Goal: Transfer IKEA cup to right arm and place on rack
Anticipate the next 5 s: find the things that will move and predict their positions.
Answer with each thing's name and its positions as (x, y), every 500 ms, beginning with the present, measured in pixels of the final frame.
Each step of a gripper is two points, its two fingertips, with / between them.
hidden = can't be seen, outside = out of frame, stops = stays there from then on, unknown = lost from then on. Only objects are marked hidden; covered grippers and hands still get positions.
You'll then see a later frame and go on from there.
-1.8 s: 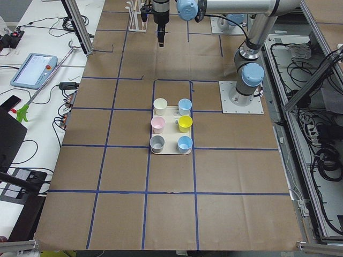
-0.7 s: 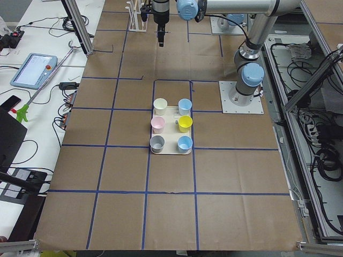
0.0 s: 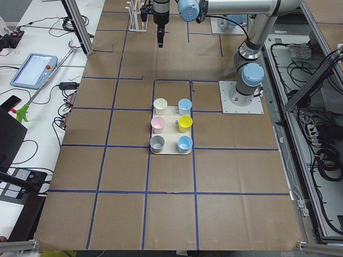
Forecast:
cream cup: (160, 106) (160, 106) (160, 106) (160, 106) (160, 106) (160, 106) (160, 106) (160, 106) (158, 106) (157, 95) (155, 81)
robot's left gripper: (161, 48)/(162, 37) (159, 60)/(159, 48) (160, 80)/(161, 67) (161, 90)/(162, 78) (161, 100)/(162, 87) (162, 104)/(163, 92) (161, 106)/(161, 95) (160, 104)/(161, 98) (160, 101)/(160, 101) (159, 89)/(159, 89) (157, 76)/(157, 75)
robot's right gripper: outside outside outside outside outside outside outside outside outside outside (154, 1)/(159, 2)

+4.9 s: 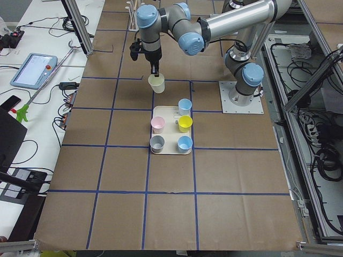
cream cup: (156, 83) (142, 64) (132, 45) (131, 30) (140, 25) (147, 21) (149, 21) stops
robot's left gripper: (157, 77)/(158, 76) (145, 62)/(145, 62) (132, 37)/(133, 36) (136, 27)/(136, 27) (147, 25)/(147, 24) (154, 19)/(154, 19) (157, 19)/(158, 19) stops
robot's right gripper: (155, 1)/(160, 1) (152, 4)/(158, 7) (152, 3)/(158, 10) outside/(157, 8) (149, 2)/(156, 12) (146, 3)/(154, 13) (145, 4)/(153, 15) (147, 8)/(155, 19) (150, 14)/(158, 24) stops

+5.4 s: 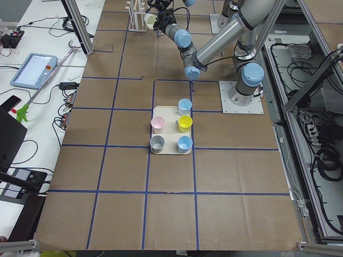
robot's left gripper: (157, 19)/(157, 19) (157, 19)/(157, 19) (157, 19)/(157, 19) (157, 19)/(157, 19) (157, 20)/(157, 19) (157, 19)/(157, 19) (156, 19)/(157, 19) (151, 21)/(162, 16) (147, 25)/(159, 18) (139, 27)/(151, 20) (121, 37)/(130, 26)
robot's right gripper: (147, 14)/(156, 24) (145, 15)/(154, 25) (144, 15)/(153, 26) (145, 16)/(153, 26) (144, 17)/(153, 26) (144, 18)/(151, 26) (144, 19)/(150, 26) (144, 19)/(150, 26) (141, 17)/(147, 25) (132, 6)/(136, 13) outside

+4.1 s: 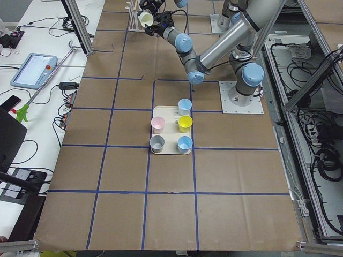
cream cup: (146, 19) hidden hidden hidden (124, 1) (125, 3) (126, 4) (126, 7) (127, 10) (127, 13) (127, 13)
robot's left gripper: (146, 25)/(159, 19) (135, 28)/(147, 20) (119, 39)/(128, 28) (136, 45)/(140, 33) (161, 42)/(162, 31) (170, 52)/(170, 41) (182, 76)/(182, 64) (189, 91)/(189, 78) (187, 99)/(187, 87) (187, 104)/(187, 92) (186, 107)/(187, 95)
robot's right gripper: (139, 16)/(145, 24) (131, 4)/(135, 10) outside outside outside (121, 1)/outside (123, 5)/outside (125, 6)/outside (124, 0)/outside outside outside

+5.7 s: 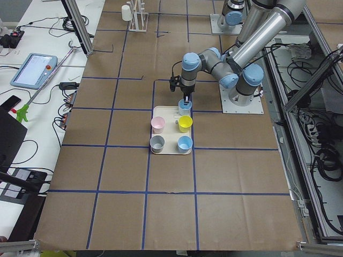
light blue cup: (185, 107) (176, 99) (167, 90) (156, 79) (135, 57) (114, 35) (122, 29) (132, 25) (139, 22) (141, 21) (142, 20)
robot's left gripper: (186, 105)/(186, 100) (181, 102)/(181, 102) (172, 89)/(172, 89) (158, 74)/(158, 74) (131, 52)/(131, 52) (117, 30)/(118, 30) (127, 23)/(127, 23) (140, 22)/(140, 22) (147, 21)/(147, 21) stops
robot's right gripper: outside outside outside outside outside outside outside outside outside/(151, 6) (143, 0)/(151, 12) (143, 6)/(152, 18)

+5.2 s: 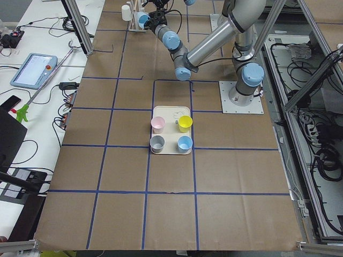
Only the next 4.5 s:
light blue cup: (143, 20) (143, 20) (143, 20) (143, 20) (143, 20) (143, 19) (143, 19) (141, 17) (138, 13) (136, 10)
robot's left gripper: (149, 19)/(150, 19) (149, 19)/(150, 19) (149, 19)/(150, 19) (149, 19)/(150, 19) (149, 19)/(150, 19) (149, 18)/(150, 18) (145, 21)/(152, 18) (142, 21)/(155, 17) (137, 26)/(150, 20) (128, 44)/(139, 35)
robot's right gripper: (144, 8)/(152, 19) (141, 10)/(150, 21) (138, 11)/(147, 23) (136, 13)/(146, 24) (136, 14)/(145, 25) (137, 17)/(144, 25) (137, 17)/(144, 25) (137, 17)/(144, 25) (136, 17)/(143, 25) (129, 6)/(136, 15)

